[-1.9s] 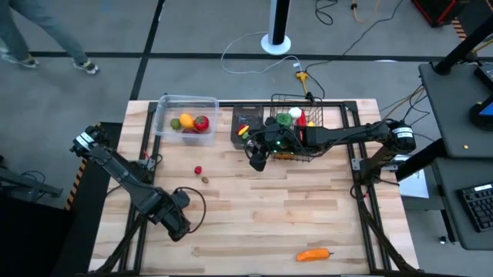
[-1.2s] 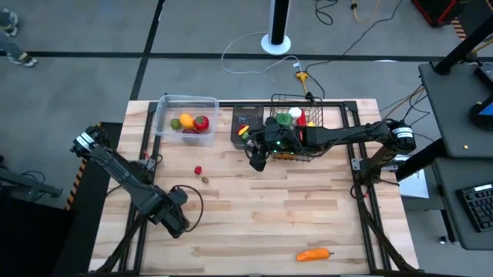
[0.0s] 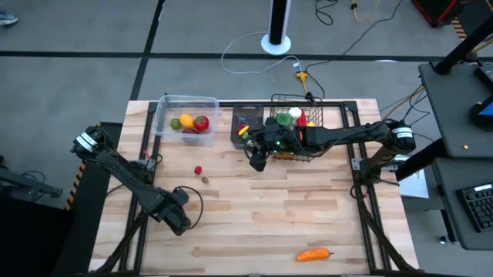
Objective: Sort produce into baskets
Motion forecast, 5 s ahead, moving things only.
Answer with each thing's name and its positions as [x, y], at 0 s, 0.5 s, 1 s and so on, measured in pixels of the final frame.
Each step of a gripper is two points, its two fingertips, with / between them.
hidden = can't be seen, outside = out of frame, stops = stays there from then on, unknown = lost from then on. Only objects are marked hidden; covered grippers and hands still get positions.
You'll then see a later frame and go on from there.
large red tomato: hidden [193, 202] [191, 177] [187, 136] [185, 107] [186, 118] [185, 120] [187, 121] stops
robot's left gripper: [168, 209]/[178, 221] [181, 212]/[189, 225] [192, 168]/[200, 183] [187, 120]/[197, 133] [178, 103]/[189, 113] [182, 116]/[191, 125] [180, 115]/[190, 124] [183, 115]/[193, 124] [182, 115]/[193, 125] [183, 108]/[196, 119] [197, 141]/[206, 157]
robot's right gripper: [245, 147]/[248, 140] [247, 152]/[250, 144] [257, 171]/[258, 162] [264, 180]/[266, 170] [265, 180]/[266, 170] [265, 180]/[266, 170] [265, 180]/[266, 170] [265, 180]/[266, 170] [265, 180]/[266, 170] [267, 180]/[269, 170] [277, 205]/[278, 196]

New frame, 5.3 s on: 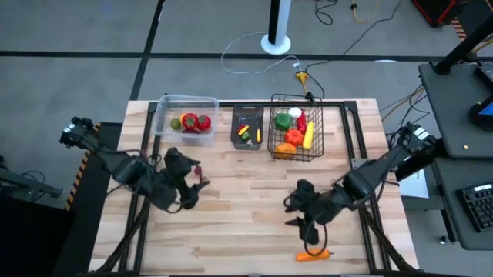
long orange pepper: [313, 255] [313, 255] [313, 255] [313, 255] [302, 247] [288, 195] [280, 128] [295, 120] stops
robot's left gripper: [201, 162]/[210, 180] [206, 170]/[215, 188] [206, 170]/[215, 188] [206, 170]/[215, 188] [206, 170]/[215, 188] [207, 172]/[216, 190] [206, 176]/[214, 194] [206, 176]/[214, 194] [205, 176]/[214, 193] [207, 180]/[215, 198] [206, 183]/[213, 201]
robot's right gripper: [285, 222]/[285, 212] [311, 254]/[310, 244] [321, 260]/[321, 250] [320, 261]/[320, 247] [317, 258]/[317, 253] [279, 212]/[281, 205] [280, 136]/[284, 132] [293, 120]/[297, 117] [292, 121]/[300, 115] [284, 131]/[290, 124] [274, 162]/[280, 151]

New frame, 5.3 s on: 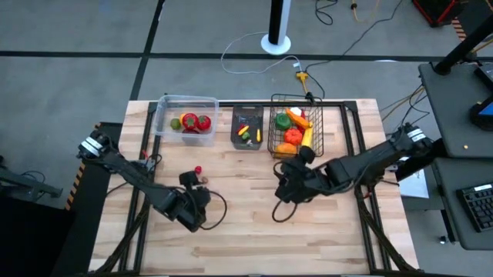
robot's left gripper: [204, 185]/[208, 201] [203, 180]/[203, 194] [204, 175]/[202, 188] [206, 175]/[203, 187] [206, 178]/[204, 186] [207, 179]/[207, 183] [207, 181]/[207, 183] [222, 185]/[222, 187] [242, 162]/[242, 164] [245, 131]/[245, 133] [245, 126]/[246, 129]
robot's right gripper: [275, 172]/[281, 162] [274, 174]/[280, 164] [274, 174]/[280, 164] [273, 175]/[279, 164] [273, 175]/[279, 164] [273, 175]/[279, 164] [273, 175]/[279, 164] [274, 179]/[280, 168] [277, 186]/[281, 175] [279, 182]/[285, 170] [280, 181]/[286, 170]

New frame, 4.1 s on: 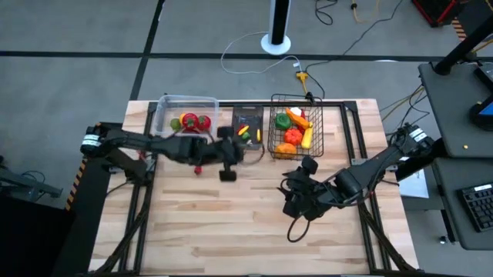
robot's left gripper: [244, 153]/[244, 155] [244, 129]/[245, 131] [246, 125]/[247, 129] [246, 123]/[248, 130] [239, 148]/[240, 155] [221, 168]/[223, 176] [198, 168]/[204, 174] [191, 169]/[197, 174] [193, 167]/[201, 173] stops

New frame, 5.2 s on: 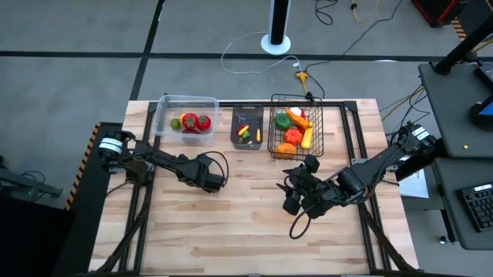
robot's left gripper: [195, 168]/[201, 173] [197, 170]/[199, 173] [220, 187]/[221, 189] [249, 154]/[250, 157] [244, 126]/[245, 130] [242, 122]/[246, 130] [254, 171]/[253, 182] [239, 154]/[238, 163] [213, 147]/[214, 154] [195, 147]/[195, 153] [190, 149]/[190, 155]
robot's right gripper: [277, 183]/[283, 172] [277, 183]/[283, 172] [277, 183]/[283, 172] [279, 183]/[284, 172] [279, 183]/[284, 172] [279, 183]/[284, 172] [266, 189]/[270, 177] [262, 175]/[262, 162] [289, 169]/[288, 157] [310, 167]/[309, 155] [327, 169]/[325, 156]

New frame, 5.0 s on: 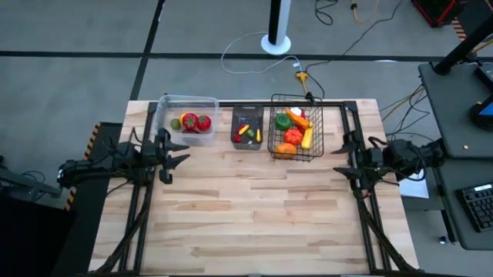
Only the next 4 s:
robot's right gripper: [327, 169]/[325, 156] [318, 175]/[316, 162] stops

